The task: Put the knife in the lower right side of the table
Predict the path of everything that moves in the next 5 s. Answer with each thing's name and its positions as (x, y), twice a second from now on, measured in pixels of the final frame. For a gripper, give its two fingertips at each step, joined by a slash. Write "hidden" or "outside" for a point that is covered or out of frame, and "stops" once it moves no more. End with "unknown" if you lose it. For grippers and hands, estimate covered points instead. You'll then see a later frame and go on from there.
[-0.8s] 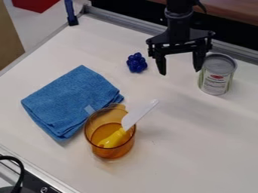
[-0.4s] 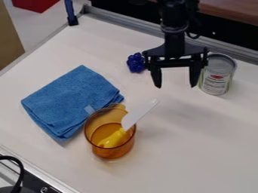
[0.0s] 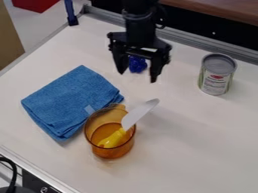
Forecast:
toy knife with yellow handle: (128, 123) (128, 123) (128, 123) (128, 123) (128, 123) (124, 122) (120, 121) (120, 120) (117, 108) (117, 85) (136, 70)
black robot gripper: (121, 74)/(153, 83) (102, 87)/(125, 105) (92, 98)/(109, 121) (95, 107)/(110, 129) (98, 115)/(111, 137) (99, 122)/(111, 142) (100, 127)/(109, 143) (101, 129)/(109, 143) (99, 118)/(107, 131) (101, 99)/(111, 109) (123, 87)/(137, 92)

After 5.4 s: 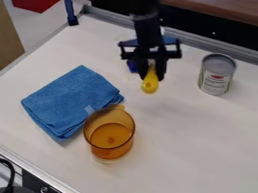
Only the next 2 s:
toy knife with yellow handle: (155, 61) (172, 96) (177, 130) (174, 152) (171, 156)
black robot gripper: (144, 79)/(160, 81) (160, 116)/(179, 119) (165, 147)/(184, 152) (162, 168)/(181, 174) (154, 162)/(183, 169)

